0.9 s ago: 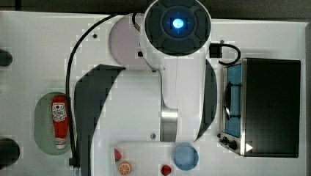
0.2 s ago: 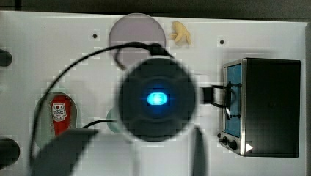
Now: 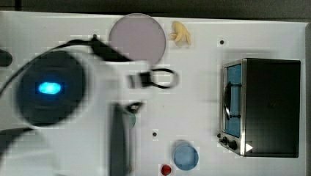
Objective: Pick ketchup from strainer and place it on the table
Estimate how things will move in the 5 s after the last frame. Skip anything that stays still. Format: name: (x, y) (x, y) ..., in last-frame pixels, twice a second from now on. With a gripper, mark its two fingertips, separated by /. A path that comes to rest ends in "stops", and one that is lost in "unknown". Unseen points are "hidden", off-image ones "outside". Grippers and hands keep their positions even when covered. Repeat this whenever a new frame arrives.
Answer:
red ketchup bottle: hidden (61, 120) (61, 120) (62, 120) (63, 121) hidden (52, 123) (37, 115) (70, 98) hidden hidden
black robot gripper: (130, 109)/(95, 115) (62, 116)/(29, 119) (51, 120)/(24, 124) (61, 118)/(39, 121) (69, 116)/(52, 118) (66, 116)/(53, 118) (60, 118)/(46, 120) (44, 113)/(28, 115) (79, 91)/(63, 96) (140, 84)/(125, 88) (194, 78)/(181, 81)

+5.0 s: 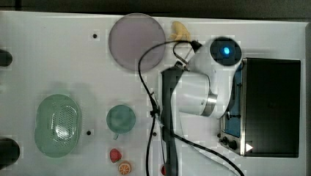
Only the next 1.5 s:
black robot gripper: (195, 77)/(182, 80) (183, 93)/(171, 96) (190, 87)/(172, 89) (198, 80)/(172, 83)

